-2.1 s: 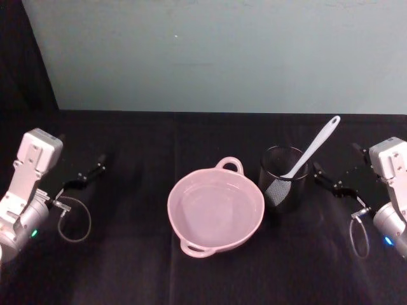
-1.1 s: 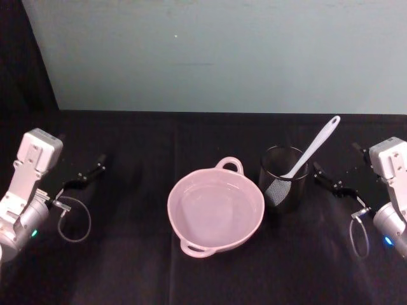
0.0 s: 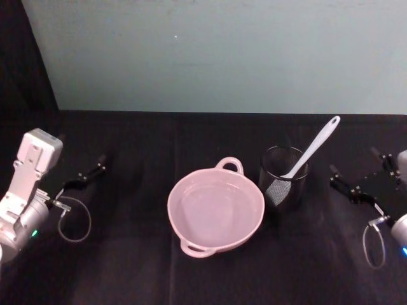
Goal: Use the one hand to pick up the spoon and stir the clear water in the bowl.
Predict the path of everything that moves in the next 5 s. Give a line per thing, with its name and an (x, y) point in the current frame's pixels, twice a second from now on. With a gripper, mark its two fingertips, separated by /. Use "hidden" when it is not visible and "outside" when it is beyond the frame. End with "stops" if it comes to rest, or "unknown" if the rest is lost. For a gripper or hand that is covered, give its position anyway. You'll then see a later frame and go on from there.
light gray spatula spoon: (302, 161) (302, 161) (302, 161) (302, 161) (302, 160) (302, 156) (306, 136) (304, 127) (302, 118) (295, 118) (256, 135)
robot's right gripper: (333, 171)/(373, 154) (335, 164)/(373, 154) (319, 143)/(346, 146) (317, 128)/(333, 135) (319, 129)/(326, 132) (323, 124)/(326, 124) (319, 99)/(323, 97) (312, 76)/(316, 74) (312, 78)/(317, 75) (312, 79)/(316, 76) (257, 98)/(261, 95)

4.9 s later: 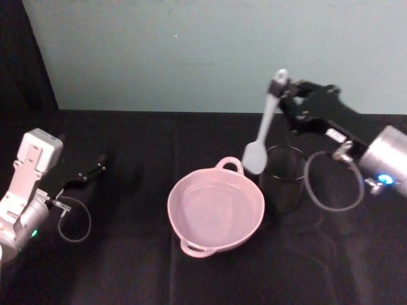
light gray spatula spoon: (265, 126) (221, 173) (212, 173) (228, 163) (233, 174) (214, 186) (222, 179) (237, 169) (220, 186) (210, 181) (229, 167)
robot's right gripper: (273, 88)/(277, 85) (221, 141)/(225, 138) (207, 151)/(210, 148) (233, 130)/(237, 127) (238, 143)/(242, 140) (214, 160)/(218, 156) (213, 143)/(217, 140) (243, 133)/(247, 130) (222, 158)/(226, 154) (208, 154)/(212, 151) (237, 136)/(241, 133)

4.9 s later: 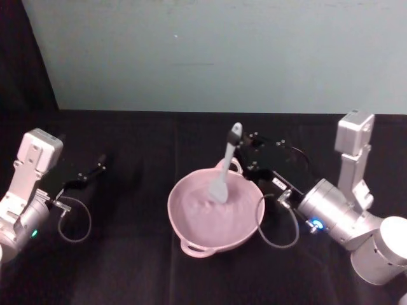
light gray spatula spoon: (226, 166) (240, 172) (216, 186) (208, 178) (226, 168) (217, 174) (207, 181) (213, 182) (229, 178) (218, 188) (216, 177)
robot's right gripper: (229, 138)/(233, 135) (243, 144)/(247, 140) (214, 161)/(218, 157) (209, 148)/(213, 145) (237, 139)/(241, 136) (230, 153)/(234, 149) (203, 162)/(207, 158) (219, 145)/(223, 142) (241, 142)/(245, 139) (219, 161)/(223, 157) (207, 155)/(210, 151)

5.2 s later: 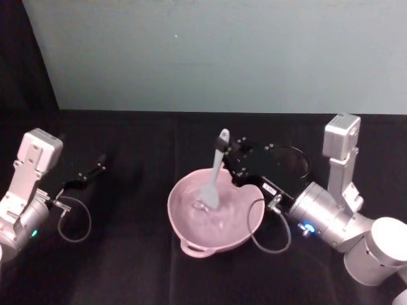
light gray spatula spoon: (216, 172) (235, 170) (220, 186) (202, 187) (217, 173) (215, 179) (205, 191) (220, 172) (234, 153) (256, 136) (282, 121)
robot's right gripper: (218, 144)/(222, 141) (240, 138)/(244, 135) (224, 159)/(228, 155) (197, 163)/(200, 159) (221, 144)/(225, 141) (240, 143)/(244, 140) (205, 169)/(209, 165) (195, 164)/(199, 159) (226, 126)/(230, 122) (271, 101)/(276, 98) (296, 89)/(301, 86)

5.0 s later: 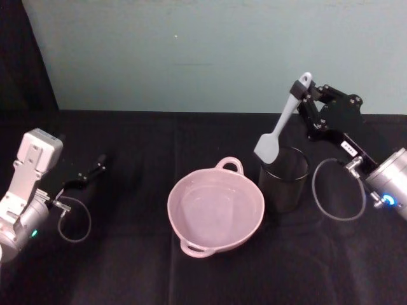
light gray spatula spoon: (282, 121) (294, 120) (289, 136) (284, 150) (286, 154) (291, 156) (296, 157) stops
robot's right gripper: (296, 89)/(301, 86) (304, 82)/(308, 79) (292, 102)/(296, 99) (294, 115)/(297, 114) (294, 122)/(297, 121) (297, 128)/(304, 126) (299, 149)/(317, 145) (308, 152)/(333, 145) (327, 143)/(360, 133) (325, 164)/(361, 154) (326, 165)/(362, 155)

